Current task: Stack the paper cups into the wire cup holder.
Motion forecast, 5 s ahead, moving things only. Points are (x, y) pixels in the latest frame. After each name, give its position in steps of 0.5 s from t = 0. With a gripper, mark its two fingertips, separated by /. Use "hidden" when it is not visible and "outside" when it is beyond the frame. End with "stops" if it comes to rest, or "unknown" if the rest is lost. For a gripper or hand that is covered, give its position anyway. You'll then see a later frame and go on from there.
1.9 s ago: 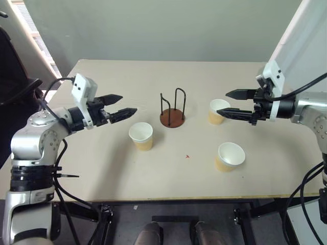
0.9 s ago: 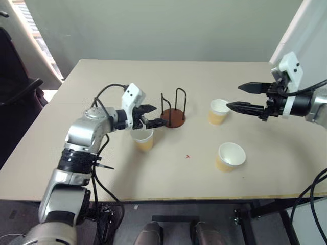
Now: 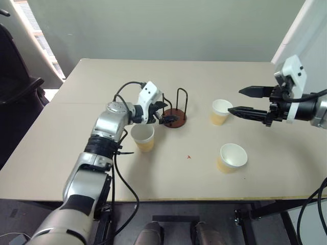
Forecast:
wire cup holder with wooden base: (174, 111) (174, 111) (179, 114) (186, 124) (191, 141) (193, 147) (191, 147) stops
yellow and white paper cup: (220, 112) (220, 112) (220, 112) (220, 112) (220, 112) (220, 112) (220, 112) (220, 112) (220, 112) (218, 112) (207, 113)
left gripper: (168, 105)/(179, 118) (177, 103)/(189, 116) (184, 110)/(186, 112) (190, 120)/(191, 123) (195, 138)/(197, 141) (193, 143)/(193, 158) (180, 131)/(181, 154) (159, 109)/(164, 130) (152, 105)/(158, 126) (155, 107)/(160, 128) (153, 109)/(158, 131)
right gripper: (238, 91)/(227, 110) (241, 95)/(229, 112) (243, 97)/(232, 115) (249, 98)/(238, 117) (256, 105)/(247, 125) (255, 108)/(246, 128) (240, 101)/(232, 122) (227, 99)/(222, 119) (221, 106)/(219, 124) (218, 114)/(217, 122) (210, 116)/(208, 124)

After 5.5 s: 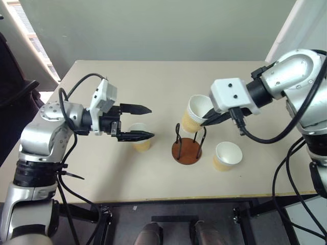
yellow and white paper cup: (197, 113) (192, 128) (186, 141) (186, 141) (186, 141) (186, 141) (186, 141) (186, 141) (187, 142) (191, 143) (193, 143)
yellow and white paper cup: (142, 137) (142, 137) (142, 137) (142, 137) (142, 137) (138, 137) (139, 132) (160, 116) (180, 106) (191, 111) (194, 126)
left gripper: (152, 112)/(155, 135) (149, 108)/(153, 132) (144, 109)/(147, 135) (140, 124)/(138, 150) (133, 132)/(131, 157) (135, 139)/(136, 152) (138, 136)/(141, 142) (156, 117)/(160, 125) (174, 105)/(178, 116) (187, 109)/(189, 119) (192, 123)/(191, 133)
right gripper: (202, 117)/(200, 126) (198, 105)/(197, 121) (196, 90)/(195, 113) (199, 93)/(200, 117) (195, 94)/(197, 118) (195, 94)/(196, 118) (199, 95)/(200, 118) (215, 96)/(214, 118) (229, 97)/(227, 119) (232, 99)/(228, 123) (233, 103)/(229, 127)

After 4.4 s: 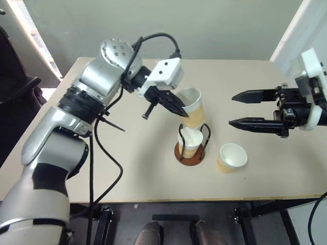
yellow and white paper cup: (191, 108) (193, 123) (195, 137) (195, 138) (195, 138) (193, 138) (192, 138) (190, 138) stops
yellow and white paper cup: (230, 157) (230, 157) (230, 157) (230, 157) (230, 157) (231, 156) (232, 154) (217, 127) (204, 109) (196, 120) (191, 128)
left gripper: (186, 106)/(189, 116) (190, 121)/(191, 131) (199, 129)/(190, 141) (182, 124)/(172, 143) (165, 119)/(155, 144) (153, 110)/(146, 137) (141, 99)/(137, 126) (139, 101)/(135, 128) (137, 104)/(133, 130) stops
right gripper: (231, 99)/(228, 122) (232, 103)/(229, 127) (234, 105)/(230, 128) (237, 130)/(233, 153) (240, 155)/(236, 177) (236, 157)/(233, 171) (234, 156)/(229, 163) (220, 132)/(217, 140) (209, 116)/(207, 123) (200, 126)/(199, 133) (194, 134)/(194, 141)

